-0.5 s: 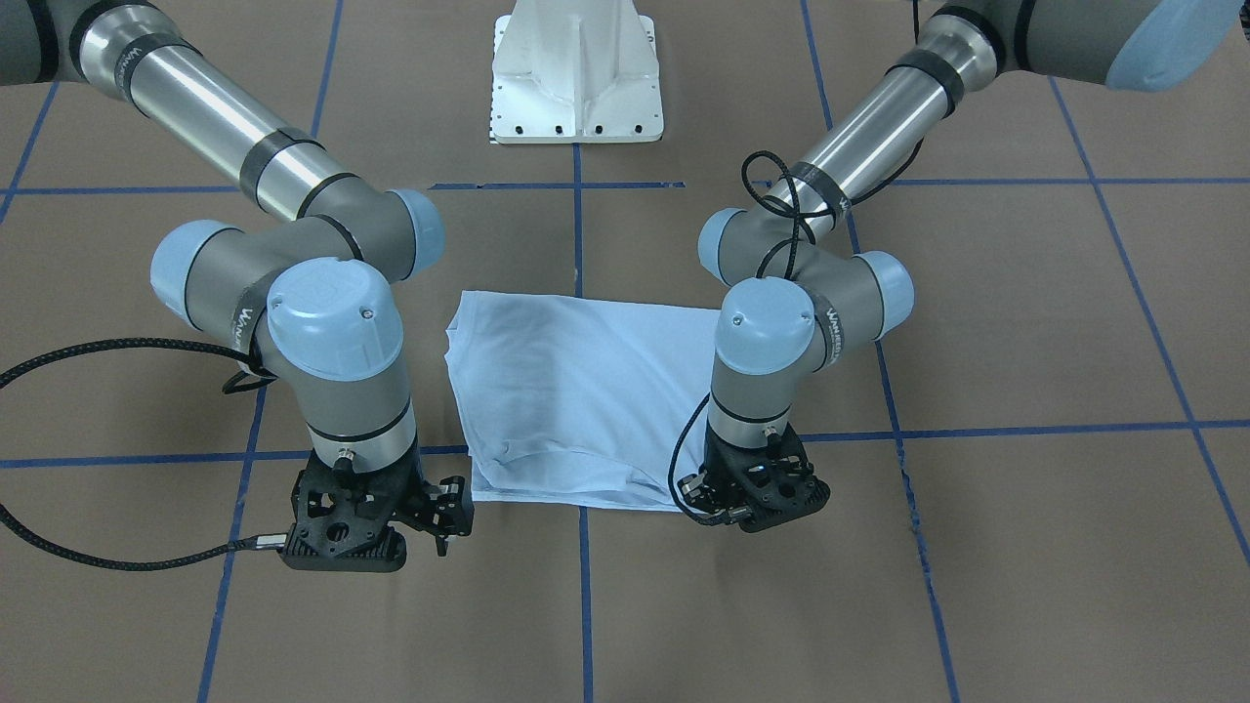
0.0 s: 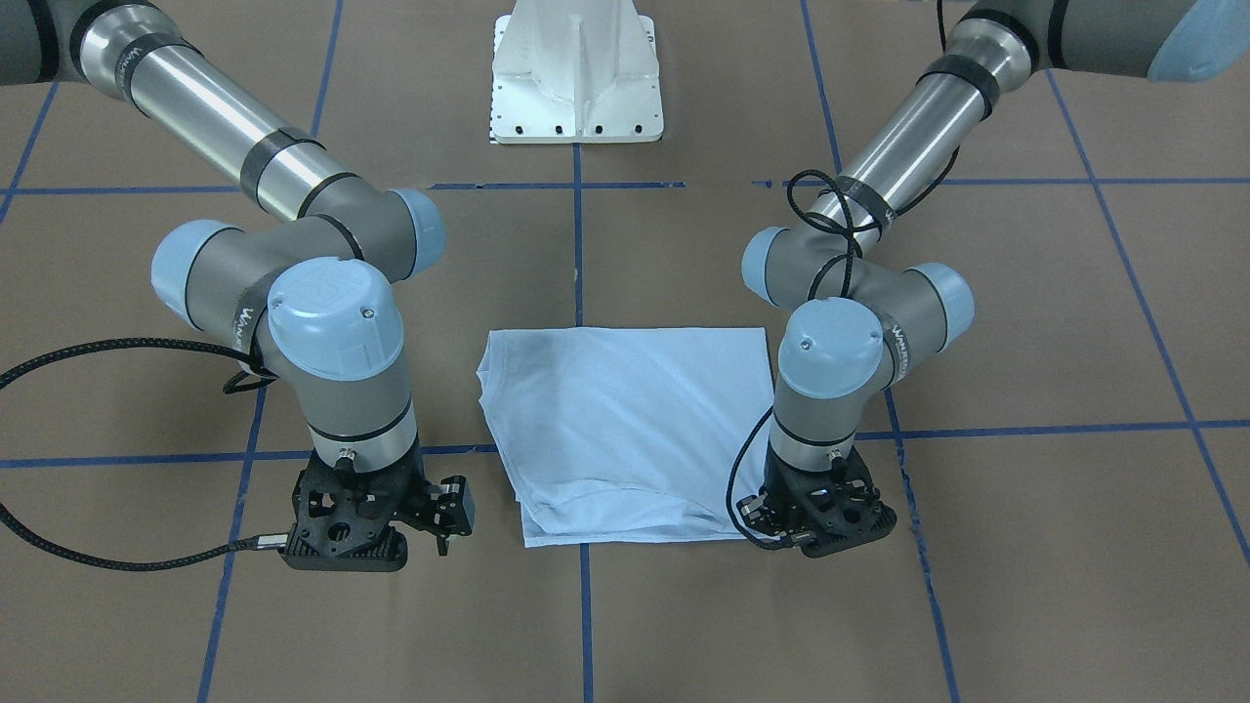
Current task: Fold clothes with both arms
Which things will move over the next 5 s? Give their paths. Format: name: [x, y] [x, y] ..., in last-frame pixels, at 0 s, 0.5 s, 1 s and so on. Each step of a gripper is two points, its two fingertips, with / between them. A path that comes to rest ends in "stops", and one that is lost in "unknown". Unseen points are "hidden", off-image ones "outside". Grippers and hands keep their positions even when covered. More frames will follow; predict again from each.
robot's left gripper: [786, 540]/[785, 540] [856, 529]/[814, 532] [1052, 481]/[970, 466] outside/[1165, 387] outside outside outside outside stops
robot's right gripper: [442, 546]/[352, 544] [429, 537]/[339, 538] [234, 516]/[128, 531] outside outside outside stops

